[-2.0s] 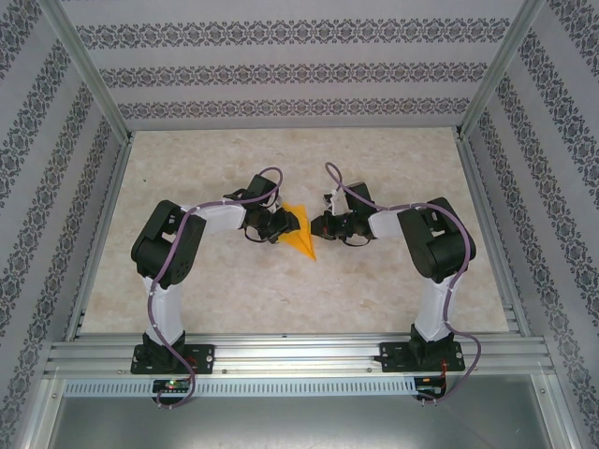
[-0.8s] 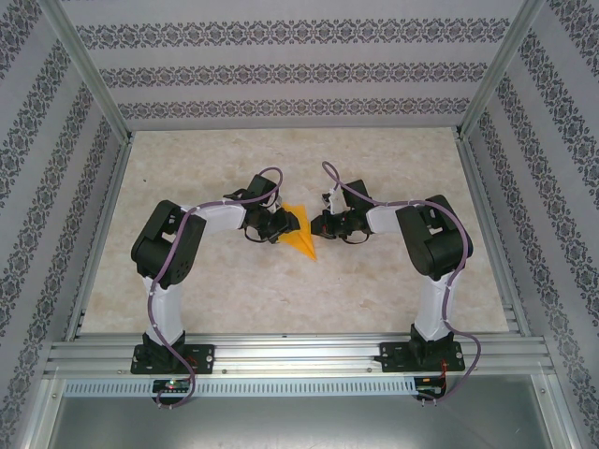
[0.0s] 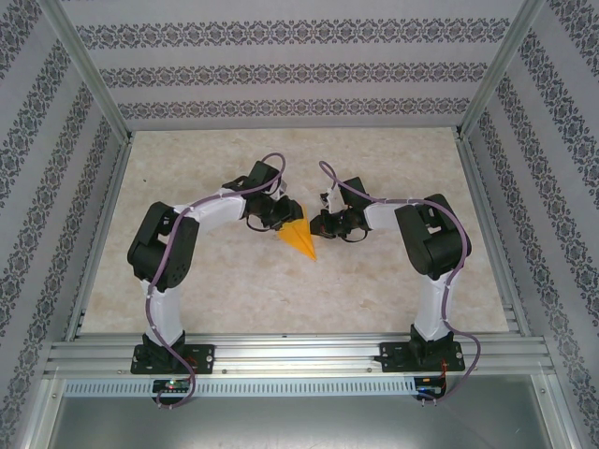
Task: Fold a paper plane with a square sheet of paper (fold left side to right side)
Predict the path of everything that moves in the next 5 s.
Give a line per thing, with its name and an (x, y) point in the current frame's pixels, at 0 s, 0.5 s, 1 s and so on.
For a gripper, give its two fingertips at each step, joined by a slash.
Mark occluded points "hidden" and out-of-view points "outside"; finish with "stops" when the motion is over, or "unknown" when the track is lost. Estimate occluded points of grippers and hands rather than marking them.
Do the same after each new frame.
robot's right gripper: (308, 233)/(308, 233) (307, 233)/(308, 233) (307, 233)/(308, 233) (309, 223)/(312, 224) (300, 244)/(303, 245) (303, 250)/(306, 251) (305, 252)/(307, 253) (310, 261)/(311, 261) (308, 256)/(310, 257) (307, 253)/(309, 254) (311, 259)/(313, 259)

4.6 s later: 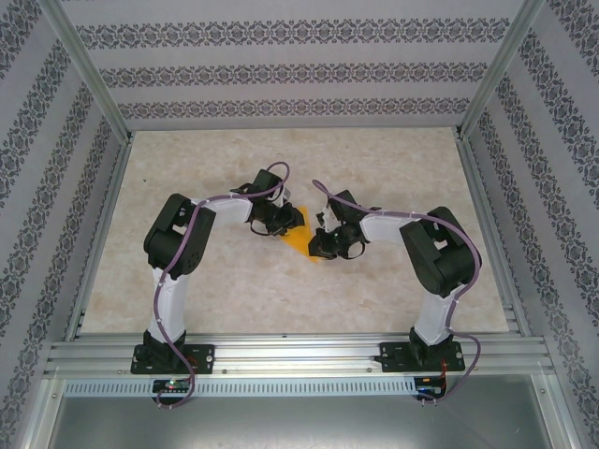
robot's left gripper: (298, 230)/(302, 227) (296, 230)/(299, 228) (303, 238)/(305, 237) (308, 244)/(310, 242) (305, 243)/(308, 242) (294, 226)/(298, 223) (284, 213)/(289, 210) (276, 202)/(281, 199) (245, 190)/(255, 183) (279, 223)/(289, 216) (284, 220)/(294, 214)
robot's right gripper: (309, 256)/(310, 257) (312, 259)/(312, 259) (312, 259)/(312, 259) (312, 259)/(312, 259) (312, 259)/(312, 260) (311, 259)/(312, 259) (310, 258)/(310, 258) (310, 258)/(310, 258) (316, 228)/(323, 228) (350, 205)/(368, 208) (356, 210)/(375, 213)

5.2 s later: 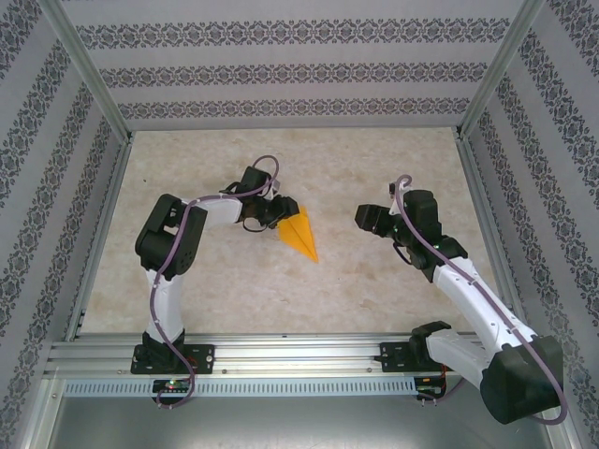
orange folded paper: (296, 229) (297, 222) (300, 208) (306, 175) (312, 181) (313, 186) (312, 190) (314, 203) (318, 219) (315, 228) (314, 232)
robot's left gripper: (289, 220)/(298, 214) (295, 217)/(298, 215) (300, 189)/(300, 189) (304, 153)/(305, 153) (311, 160)/(311, 160) (312, 164)/(313, 163) (292, 174)/(301, 167) (219, 183)/(242, 174) (188, 202)/(216, 189) (199, 208)/(227, 196) (260, 221)/(279, 210)
robot's right gripper: (358, 211)/(376, 214) (351, 210)/(375, 216) (330, 211)/(345, 220) (319, 205)/(325, 213) (317, 197)/(318, 202) (317, 199)/(318, 202) (317, 210)/(317, 210) (325, 222)/(326, 222) (325, 231)/(325, 231) (310, 250)/(325, 238) (332, 221)/(358, 217)

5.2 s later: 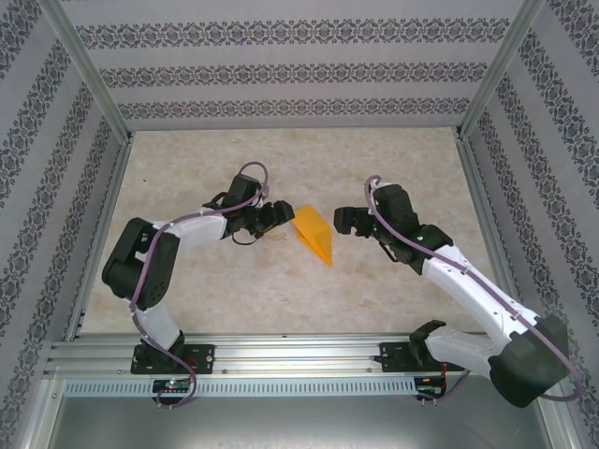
orange folded paper: (314, 232) (314, 232) (304, 233) (307, 236) (307, 239) (306, 242) (311, 245) (317, 244) (315, 236) (304, 231) (299, 238)
robot's left gripper: (275, 227)/(292, 217) (299, 224)/(303, 221) (300, 219)/(300, 219) (301, 221)/(301, 221) (301, 226)/(301, 226) (300, 227)/(300, 227) (275, 213)/(290, 216) (287, 233)/(305, 242) (301, 250)/(321, 263) (256, 208)/(288, 217) (255, 221)/(286, 229)
robot's right gripper: (338, 215)/(370, 215) (351, 210)/(375, 217) (340, 218)/(351, 224) (326, 215)/(330, 216) (321, 222)/(322, 222) (321, 226)/(321, 226) (320, 227)/(320, 227) (325, 226)/(325, 226) (331, 227)/(331, 228) (293, 211)/(294, 211) (311, 227)/(312, 227)

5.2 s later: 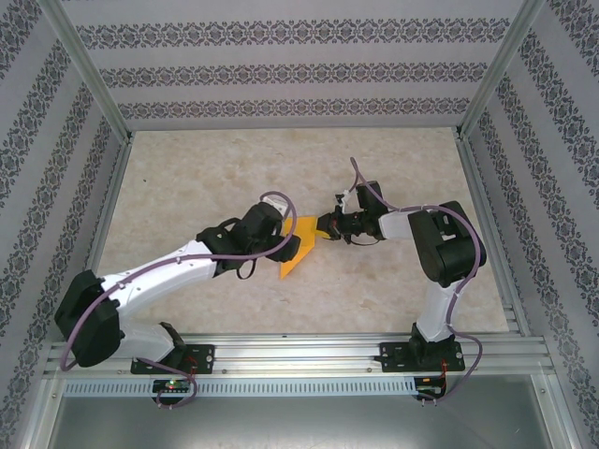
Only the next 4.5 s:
robot's left gripper: (266, 231)/(293, 241) (287, 254)/(309, 268) (286, 258)/(303, 269) (288, 260)/(299, 268) (290, 262)/(298, 266) (291, 261)/(292, 262) (297, 255)/(297, 255) (303, 252)/(304, 252) stops
robot's right gripper: (312, 230)/(312, 230) (313, 232)/(313, 232) (315, 235)/(315, 235) (316, 236)/(316, 236) (316, 235)/(318, 236) (327, 223)/(331, 227) (315, 236)/(324, 242) (305, 240)/(316, 247) stops

